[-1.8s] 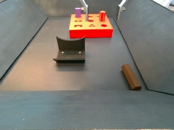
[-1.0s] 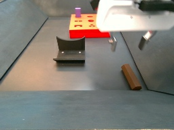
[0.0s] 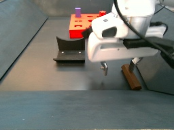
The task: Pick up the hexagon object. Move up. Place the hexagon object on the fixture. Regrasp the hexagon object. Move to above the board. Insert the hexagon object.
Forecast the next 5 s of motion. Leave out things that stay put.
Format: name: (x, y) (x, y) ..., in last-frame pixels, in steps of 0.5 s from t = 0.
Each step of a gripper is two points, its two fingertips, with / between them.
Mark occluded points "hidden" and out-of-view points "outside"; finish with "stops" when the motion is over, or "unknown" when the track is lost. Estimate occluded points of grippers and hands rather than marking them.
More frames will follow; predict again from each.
brown hexagonal peg: (131, 77) (133, 77) (135, 77) (129, 77) (125, 76) (125, 75) (127, 71) (129, 64) (132, 55) (138, 43) (133, 28)
gripper: (106, 74)/(129, 71) (112, 76)/(134, 72) (118, 80)/(139, 75) (114, 82)/(134, 77) (119, 80)/(128, 78) (119, 78)/(129, 76) (119, 75)/(128, 73) (122, 67)/(132, 65) (124, 58)/(135, 56) (129, 46)/(140, 45) (129, 32)/(141, 31)

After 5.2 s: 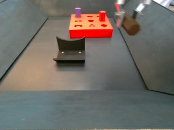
brown hexagonal peg: (128, 22) (112, 17) (100, 14) (89, 12) (79, 11) (76, 18) (73, 26) (71, 38) (70, 46) stops
gripper: (119, 26)/(131, 26) (104, 20)/(115, 20) (92, 17)/(103, 17) (82, 14)/(92, 15) (73, 13)/(83, 13) (65, 12)/(75, 12) (65, 21)/(75, 21) (66, 38)/(75, 37) (61, 45)/(79, 45) (58, 34)/(78, 34) (56, 20)/(78, 19)

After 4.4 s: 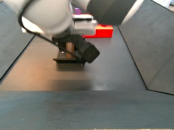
gripper: (58, 36)/(78, 36) (55, 22)/(78, 22) (57, 3)/(79, 2) (57, 4)/(79, 3) (57, 6)/(80, 3) (57, 5)/(80, 4) (57, 4)/(81, 3) (57, 3)/(81, 2) (59, 14)/(82, 12) (62, 31)/(83, 29) (62, 42)/(82, 40)

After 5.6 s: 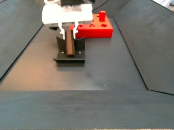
brown hexagonal peg: (70, 43) (67, 27) (65, 16) hidden hidden hidden hidden hidden hidden (111, 0) (109, 8)
gripper: (66, 39)/(75, 39) (62, 24)/(72, 23) (59, 7)/(70, 6) outside outside outside outside outside outside outside (106, 5)/(113, 6)

